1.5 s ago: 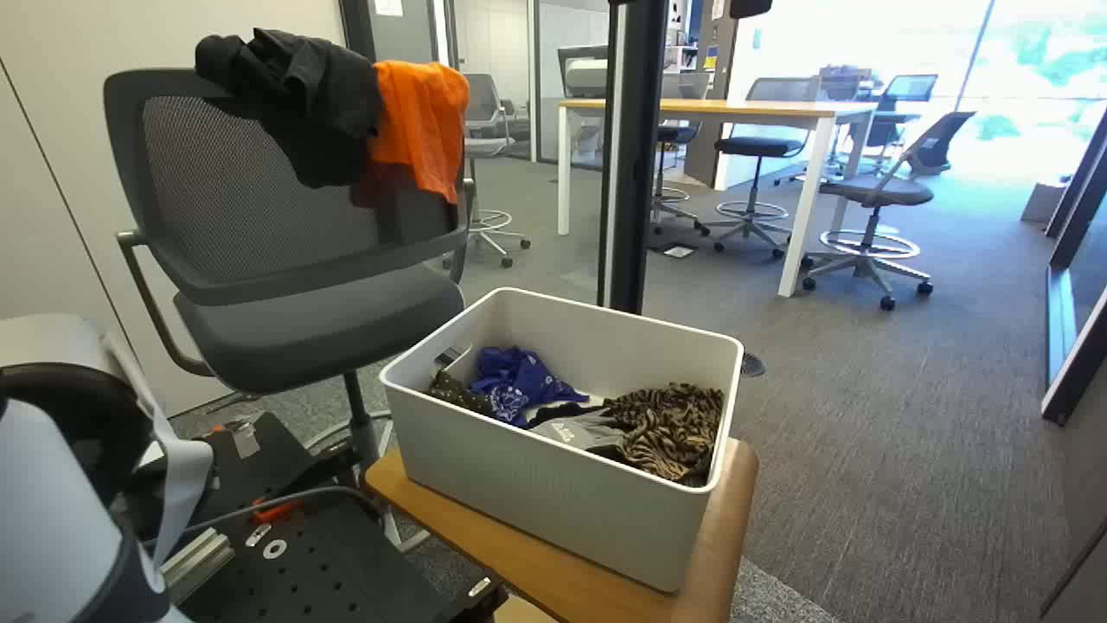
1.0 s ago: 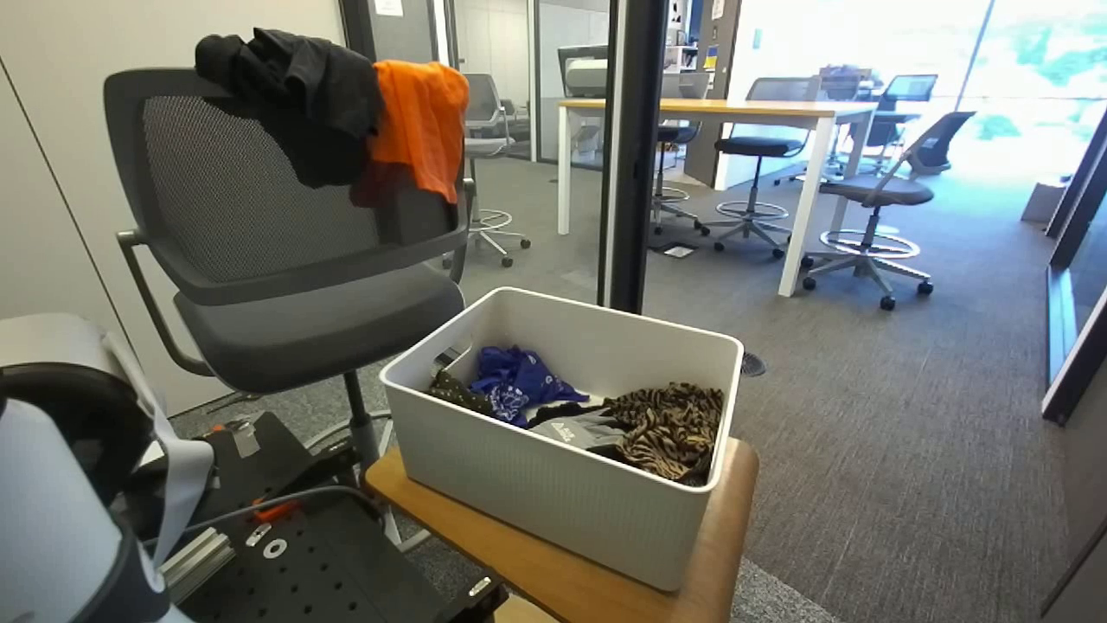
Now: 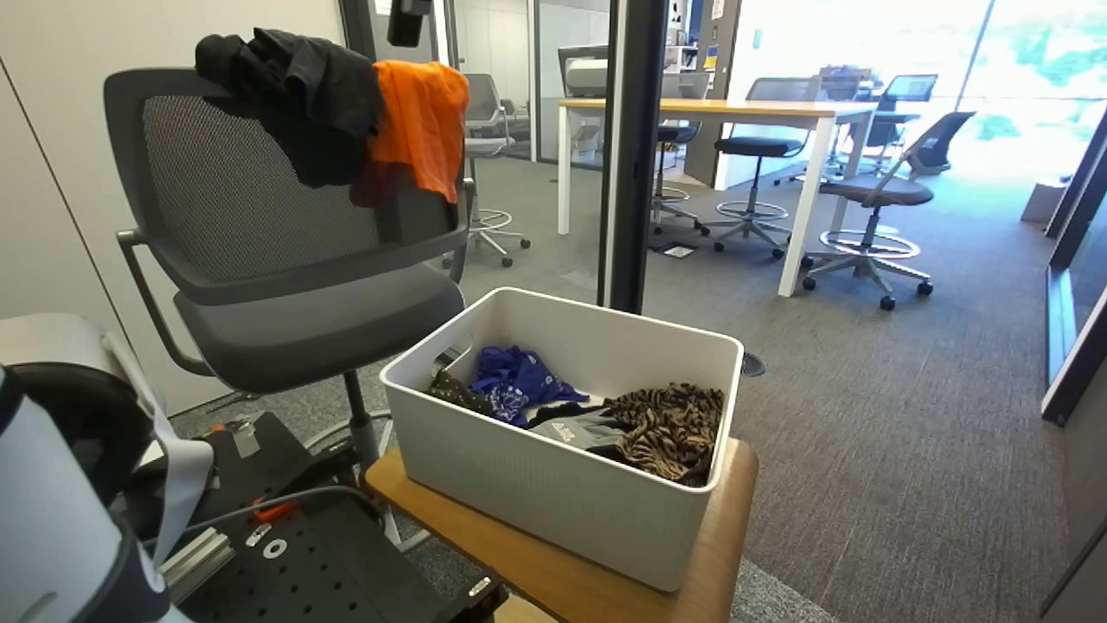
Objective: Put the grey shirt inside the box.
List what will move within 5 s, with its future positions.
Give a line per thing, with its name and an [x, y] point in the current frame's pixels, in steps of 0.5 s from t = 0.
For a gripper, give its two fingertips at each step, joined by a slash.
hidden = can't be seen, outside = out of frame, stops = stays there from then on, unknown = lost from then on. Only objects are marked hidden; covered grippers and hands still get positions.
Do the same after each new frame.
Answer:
dark grey shirt: [301, 100] [301, 100] [301, 100] [301, 100] [301, 100] [302, 103] [309, 105] [326, 99] [368, 60] [462, 42] [535, 111]
grey mesh-back swivel chair: [294, 263] [294, 263] [294, 263] [294, 263] [294, 263] [294, 263] [297, 263] [306, 263] [315, 263] stops
gripper: [403, 46]/outside [314, 51]/outside [311, 77]/[288, 11] [297, 104]/[280, 42] [271, 107]/[253, 46] [275, 112]/[255, 55] [278, 99]/[269, 75] [298, 92]/[291, 72] [356, 11]/[353, 0] outside [520, 47]/[515, 40]

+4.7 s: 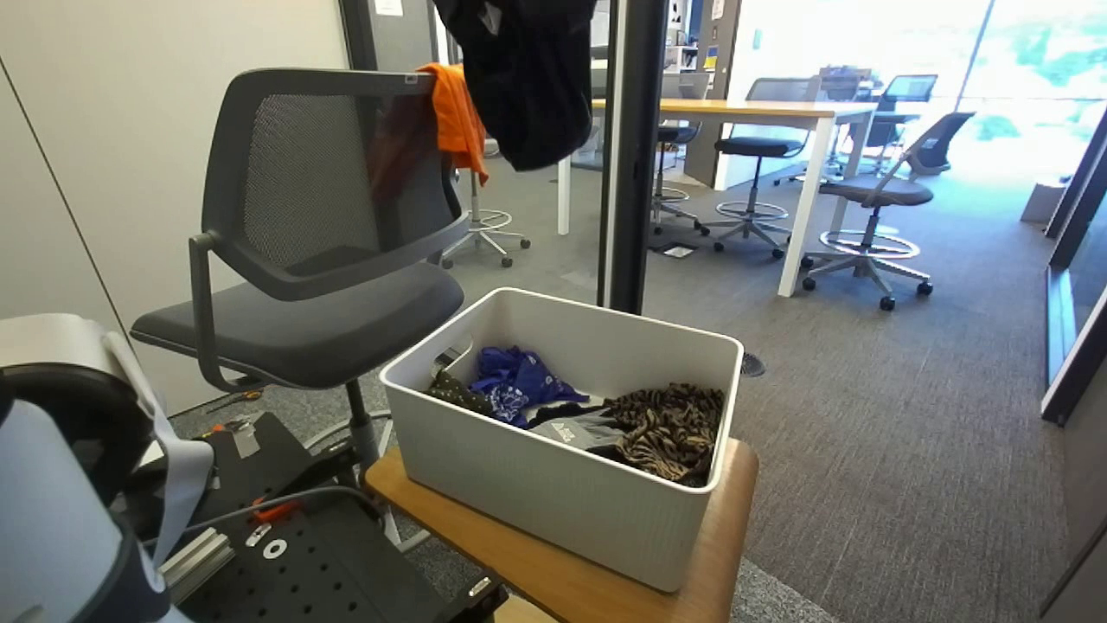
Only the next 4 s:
dark grey shirt: [522, 55] [546, 159] [560, 258] [555, 341] [547, 369] [548, 395] stops
gripper: outside [537, 105]/[531, 99] [556, 215]/[549, 210] [553, 297]/[545, 293] [557, 331]/[538, 322] [599, 303]/[548, 287] [614, 196]/[547, 195] [574, 120]/[487, 131] [538, 127]/[449, 130]

